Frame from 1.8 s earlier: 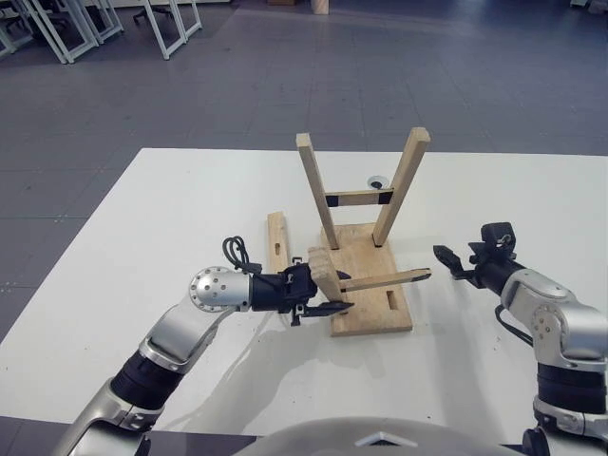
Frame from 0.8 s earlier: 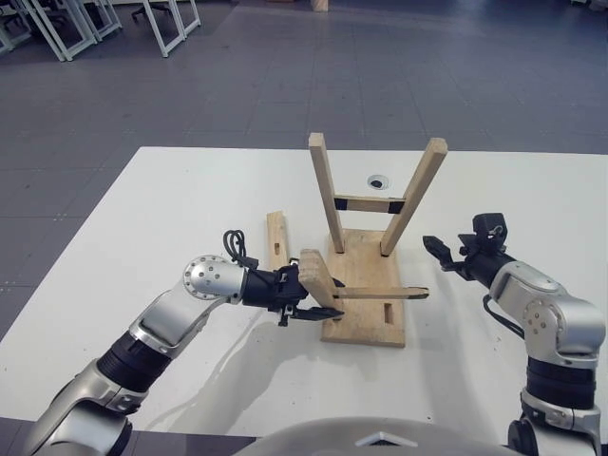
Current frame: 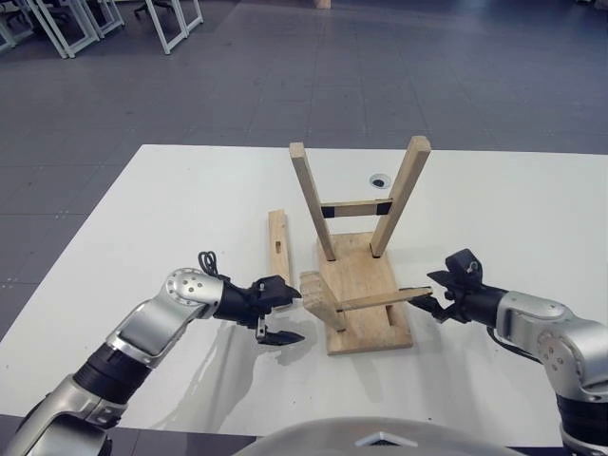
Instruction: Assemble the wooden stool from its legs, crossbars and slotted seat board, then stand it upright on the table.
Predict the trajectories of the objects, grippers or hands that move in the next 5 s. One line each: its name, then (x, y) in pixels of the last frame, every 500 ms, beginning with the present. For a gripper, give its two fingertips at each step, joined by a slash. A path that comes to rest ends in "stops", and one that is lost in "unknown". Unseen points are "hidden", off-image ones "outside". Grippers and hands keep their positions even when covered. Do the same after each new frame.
wooden stool assembly: (360, 262) (359, 262) (348, 248) (352, 217) (351, 212) (351, 213) (351, 215) (354, 217) stops
left gripper: (302, 296)/(305, 338) (293, 243)/(308, 282) (275, 183)/(313, 210) (272, 110)/(323, 122) (333, 120)/(376, 118) outside (331, 123)/(371, 117) (256, 37)/(299, 33) (206, 174)/(254, 167) (245, 243)/(279, 245) (256, 273)/(280, 277)
right gripper: (400, 291)/(427, 275) (390, 312)/(421, 293) (385, 292)/(414, 274) (376, 258)/(404, 246) (374, 255)/(402, 243) (374, 255)/(402, 243) (374, 256)/(402, 245) (384, 251)/(414, 242) (424, 237)/(460, 231) (417, 238)/(454, 234) (413, 238)/(452, 235)

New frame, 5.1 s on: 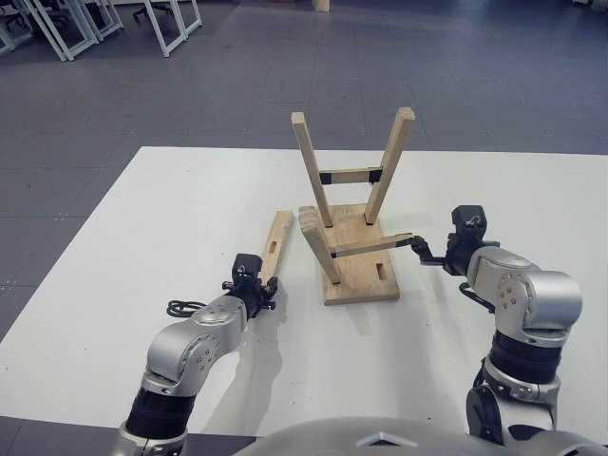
wooden leg with black tip: (271, 256) (211, 132) (340, 84) (385, 91) (388, 94) (384, 80) (425, 35) (445, 20) (475, 47) (497, 107) (473, 183)
left gripper: (255, 275)/(275, 277) (198, 179)/(219, 178) (302, 139)/(321, 145) (328, 150)/(348, 160) (325, 155)/(344, 166) (241, 61)/(258, 69) (260, 193)/(288, 212) (297, 262)/(334, 282) (310, 254)/(346, 270) (308, 257)/(342, 273) (306, 258)/(342, 273)
right gripper: (412, 237)/(451, 235) (415, 146)/(437, 143) (379, 84)/(379, 101) (364, 83)/(353, 96) (365, 97)/(357, 104) (371, 69)/(365, 79) (422, 19)/(423, 35) (446, 2)/(447, 21) (461, 38)/(464, 51) (468, 115)/(474, 115) (446, 197)/(450, 190)

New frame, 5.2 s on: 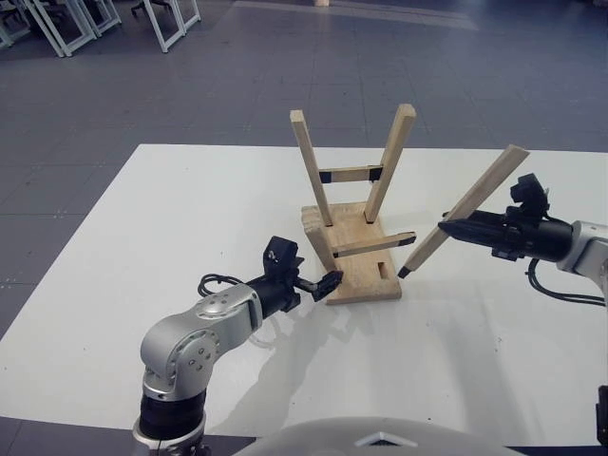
wooden stool assembly: (356, 218) (340, 210) (338, 209) (336, 209) (336, 209) (335, 210) (333, 212) stops
wooden leg with black tip: (465, 208) (454, 216) (429, 220) (410, 224) (402, 226) (396, 227) (392, 226) (390, 237) (383, 237) stops
left gripper: (305, 258)/(342, 273) (272, 241)/(315, 244) (274, 243)/(317, 248) (275, 245)/(318, 251) (275, 247)/(317, 255) (275, 248)/(316, 257) (275, 249)/(316, 257) (275, 249)/(317, 257) (270, 247)/(314, 254) (276, 194)/(314, 202) (333, 170)/(373, 173)
right gripper: (438, 224)/(443, 215) (427, 232)/(432, 221) (402, 240)/(407, 225) (385, 245)/(390, 228) (377, 247)/(383, 230) (373, 248)/(378, 230) (370, 248)/(375, 230) (367, 259)/(375, 240) (360, 260)/(370, 240) stops

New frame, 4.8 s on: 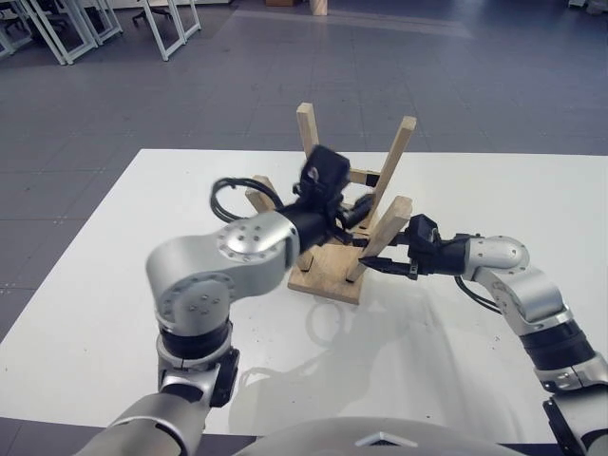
wooden stool assembly: (330, 213) (330, 212) (327, 212) (321, 209) (330, 210) (333, 211) (334, 212) (334, 212) (334, 212) (355, 210) (361, 211)
wooden leg with black tip: (381, 237) (380, 236) (378, 235) (374, 232) (385, 230) (387, 232) (389, 233) (389, 233) (389, 233) (408, 230) (415, 231)
left gripper: (333, 190)/(373, 195) (333, 141)/(371, 142) (322, 214)/(357, 218) (333, 137)/(363, 143) (211, 65)/(244, 66) (277, 128)/(305, 133) (316, 103)/(342, 101) (210, 81)/(236, 71) (226, 192)/(249, 194) (286, 235)/(306, 240) (291, 213)/(313, 219)
right gripper: (358, 260)/(368, 240) (357, 258)/(367, 238) (357, 258)/(365, 237) (353, 256)/(362, 234) (365, 256)/(370, 232) (367, 257)/(372, 234) (369, 257)/(372, 235) (369, 257)/(373, 235) (370, 257)/(373, 235) (388, 257)/(392, 233) (393, 257)/(398, 234)

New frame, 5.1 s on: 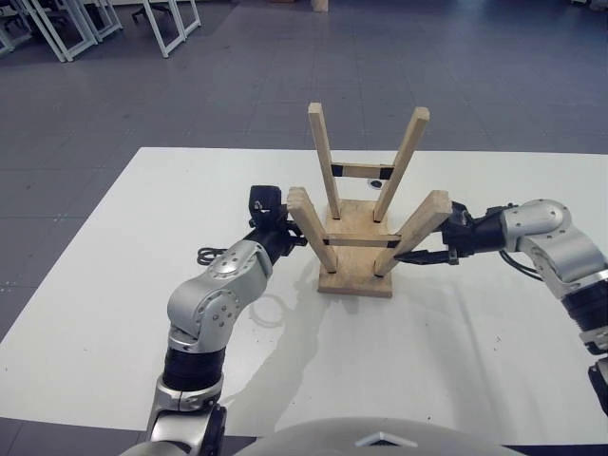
wooden stool assembly: (361, 211) (363, 212) (340, 210) (341, 211) (341, 211) (341, 211) (344, 212) (357, 206) (357, 203) (353, 202) (350, 200)
wooden leg with black tip: (415, 232) (418, 232) (392, 230) (396, 235) (396, 235) (396, 235) (395, 245) (391, 236) (371, 232) (341, 228) (317, 224)
left gripper: (291, 207)/(313, 213) (290, 199)/(309, 209) (269, 193)/(290, 197) (261, 211)/(281, 221) (258, 244)/(278, 249) (262, 248)/(282, 252) (262, 249)/(283, 253) (276, 249)/(296, 254) (286, 258)/(305, 269) (289, 240)/(307, 254) (299, 206)/(318, 222)
right gripper: (393, 257)/(398, 234) (396, 258)/(401, 235) (375, 261)/(380, 234) (401, 271)/(397, 233) (409, 140)/(432, 127) outside (380, 164)/(405, 157) (435, 103)/(462, 97) (385, 214)/(407, 195) (346, 249)/(362, 227) (365, 241)/(379, 219)

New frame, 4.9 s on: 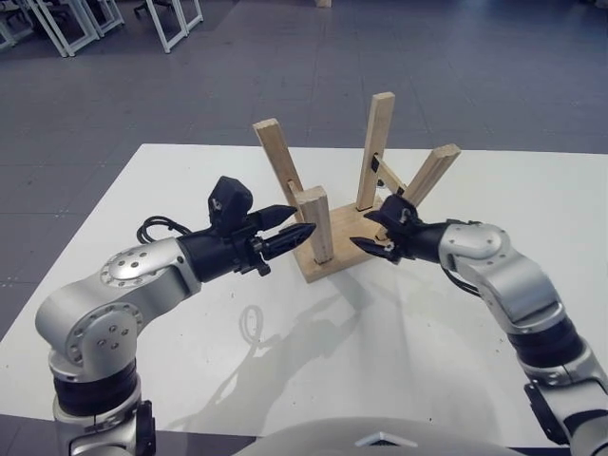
wooden stool assembly: (351, 200) (350, 200) (351, 211) (350, 212) (350, 211) (349, 213) (348, 225) (351, 260) (359, 316) (344, 310) (344, 308)
wooden leg with black tip: (317, 224) (314, 222) (301, 234) (294, 236) (294, 235) (292, 236) (291, 241) (285, 263) (283, 302) (276, 290) (277, 289)
left gripper: (297, 209)/(316, 225) (303, 193)/(325, 207) (293, 203)/(307, 223) (283, 204)/(296, 226) (283, 204)/(296, 226) (283, 203)/(295, 225) (283, 207)/(295, 228) (270, 220)/(281, 238) (273, 205)/(264, 199) (238, 173)/(241, 164) (231, 312)/(229, 355)
right gripper: (350, 238)/(364, 216) (427, 250)/(439, 231) (464, 223)/(468, 205) (446, 225)/(447, 202) (426, 208)/(438, 178) (418, 223)/(430, 202) (409, 235)/(420, 214) (428, 249)/(440, 227) (423, 223)/(424, 234) (423, 231)/(425, 235) (480, 321)/(469, 291)

